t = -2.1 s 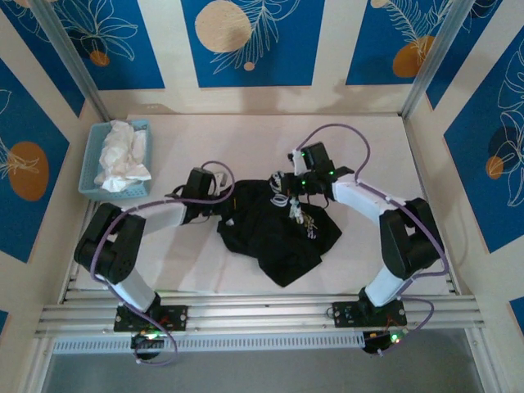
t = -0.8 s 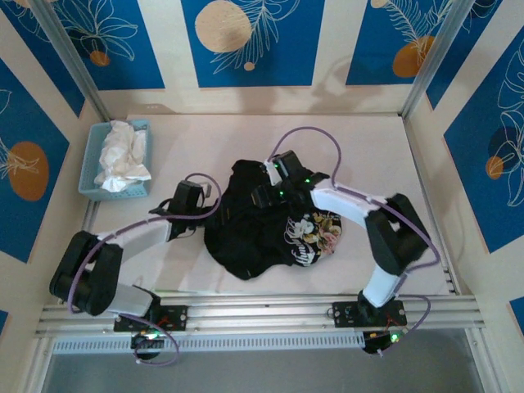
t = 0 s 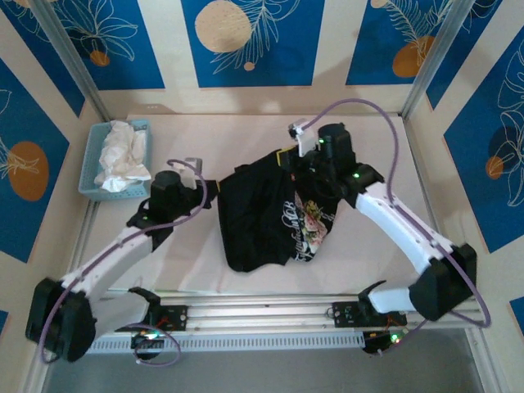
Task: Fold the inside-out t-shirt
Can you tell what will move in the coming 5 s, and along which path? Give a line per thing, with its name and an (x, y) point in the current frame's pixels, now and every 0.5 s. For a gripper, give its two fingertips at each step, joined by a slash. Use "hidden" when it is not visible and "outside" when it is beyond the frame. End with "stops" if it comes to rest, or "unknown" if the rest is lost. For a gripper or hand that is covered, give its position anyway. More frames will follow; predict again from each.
black floral-print t-shirt: (274, 209) (248, 179) (251, 209) (248, 213) stops
robot's left gripper: (217, 182)/(217, 182) (200, 123)/(200, 123) (221, 167)/(221, 167) (227, 167)/(227, 167) (224, 165)/(224, 165) (203, 162)/(217, 163) (239, 200)/(256, 207) (247, 192)/(247, 192) (251, 195)/(251, 195) (251, 194)/(251, 194) (231, 184)/(231, 184)
robot's right gripper: (279, 154)/(279, 154) (291, 122)/(291, 122) (285, 165)/(285, 165) (272, 199)/(286, 187) (261, 197)/(262, 197) (264, 188)/(264, 188) (268, 183)/(269, 183) (285, 186)/(285, 186) (286, 192)/(295, 186) (264, 214)/(273, 205) (272, 195)/(272, 195)

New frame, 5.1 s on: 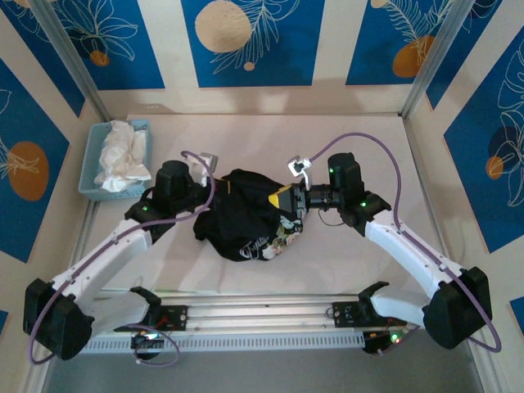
robot's left gripper: (227, 182)/(228, 182) (214, 190)/(228, 196) (247, 200)/(256, 207) (257, 199)/(257, 199) (247, 194)/(247, 194) (247, 193)/(247, 193) (247, 193)/(247, 193) (240, 192)/(240, 192) (216, 191)/(227, 195) (241, 209)/(249, 218) (235, 205)/(247, 214)
robot's right gripper: (271, 197)/(271, 197) (268, 197)/(268, 197) (270, 196)/(270, 196) (275, 195)/(275, 195) (272, 193)/(272, 193) (278, 203)/(284, 196) (259, 210)/(261, 206) (259, 210)/(259, 210) (243, 195)/(243, 195) (251, 177)/(251, 177) (254, 173)/(254, 173)

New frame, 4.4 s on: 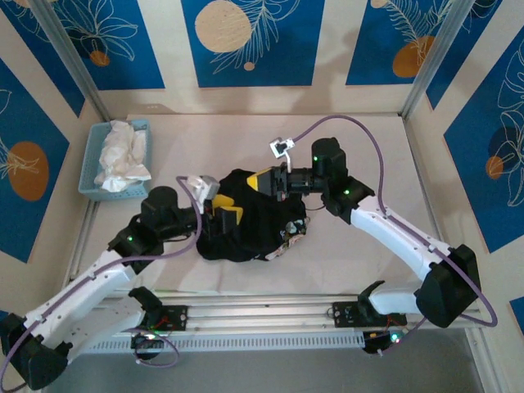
robot's left gripper: (233, 202)/(241, 210) (239, 208)/(250, 218) (229, 202)/(239, 208) (227, 199)/(227, 199) (228, 202)/(231, 204) (223, 201)/(229, 203) (231, 212)/(245, 222) (235, 205)/(235, 205) (242, 200)/(242, 200) (230, 200)/(240, 204) (247, 211)/(252, 223)
robot's right gripper: (249, 180)/(249, 180) (254, 172)/(254, 172) (255, 174)/(255, 174) (260, 177)/(260, 177) (261, 174)/(261, 174) (266, 171)/(266, 171) (265, 171)/(265, 171) (269, 174)/(269, 174) (274, 179)/(274, 179) (276, 174)/(276, 174) (276, 173)/(276, 173)

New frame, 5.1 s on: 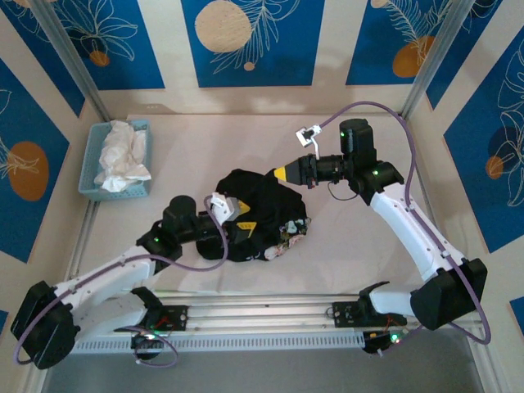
robot's left gripper: (250, 210)/(255, 223) (256, 205)/(262, 222) (263, 212)/(264, 215) (257, 199)/(257, 199) (254, 217)/(254, 217) (255, 205)/(255, 205) (252, 185)/(252, 185) (254, 202)/(254, 202) (249, 214)/(254, 219) (256, 213)/(264, 223) (248, 205)/(254, 225)
robot's right gripper: (276, 173)/(276, 173) (275, 173)/(275, 173) (274, 172)/(274, 172) (266, 170)/(266, 170) (276, 163)/(276, 163) (277, 173)/(284, 170) (258, 222)/(268, 208) (278, 199)/(278, 199) (277, 204)/(278, 204) stops

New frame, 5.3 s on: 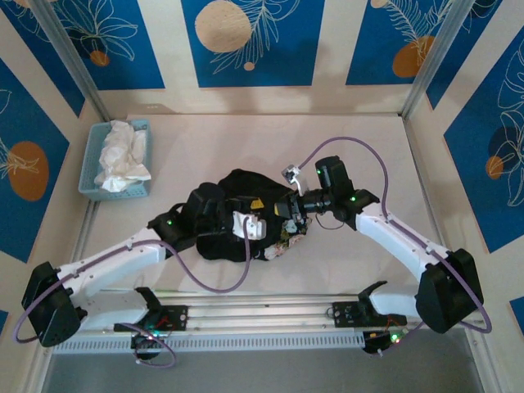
black floral-print t-shirt: (250, 217) (250, 217) (250, 217) (250, 217) (250, 217) (250, 217) (250, 217) (250, 217) (248, 216) (244, 210) (241, 210)
robot's left gripper: (262, 207)/(262, 227) (268, 207)/(264, 224) (269, 211)/(267, 219) (269, 207)/(267, 217) (270, 203)/(268, 212) (271, 202)/(271, 204) (268, 203)/(268, 203) (259, 199)/(259, 199) (249, 188)/(249, 188) (200, 150)/(200, 150) (185, 145)/(185, 145)
robot's right gripper: (272, 206)/(272, 206) (272, 208)/(272, 208) (272, 208)/(272, 208) (273, 203)/(273, 202) (272, 201)/(272, 201) (272, 201)/(272, 201) (276, 200)/(276, 200) (278, 202)/(278, 202) (285, 201)/(292, 199) (294, 194)/(307, 192) (290, 206)/(305, 204)

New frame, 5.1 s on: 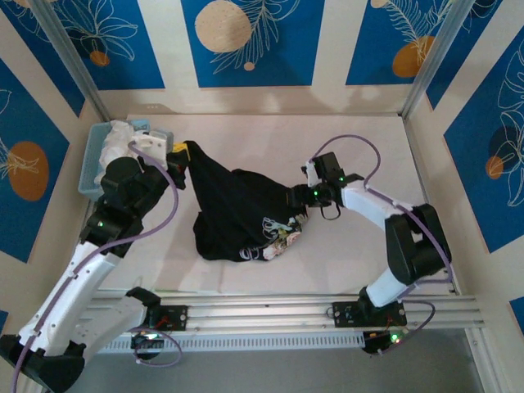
black floral-print t-shirt: (241, 210) (241, 210) (243, 184) (244, 169) (244, 193) (244, 203) (245, 197) (246, 180) (237, 199) (240, 205) (241, 205)
robot's left gripper: (184, 145)/(184, 145) (183, 144)/(183, 144) (137, 85)/(137, 85) (128, 100)/(128, 100) (142, 136)/(142, 136) (153, 150)/(153, 150) (155, 148)/(155, 148) (116, 112)/(116, 112) (127, 135)/(127, 135) (142, 147)/(142, 147) (146, 148)/(146, 148)
robot's right gripper: (291, 200)/(307, 199) (292, 187)/(292, 187) (357, 112)/(357, 112) (326, 147)/(326, 147) (313, 173)/(320, 176) (305, 210)/(315, 212) (312, 187)/(312, 187) (347, 141)/(347, 141) (302, 188)/(302, 188) (305, 185)/(314, 187) (310, 193)/(319, 196)

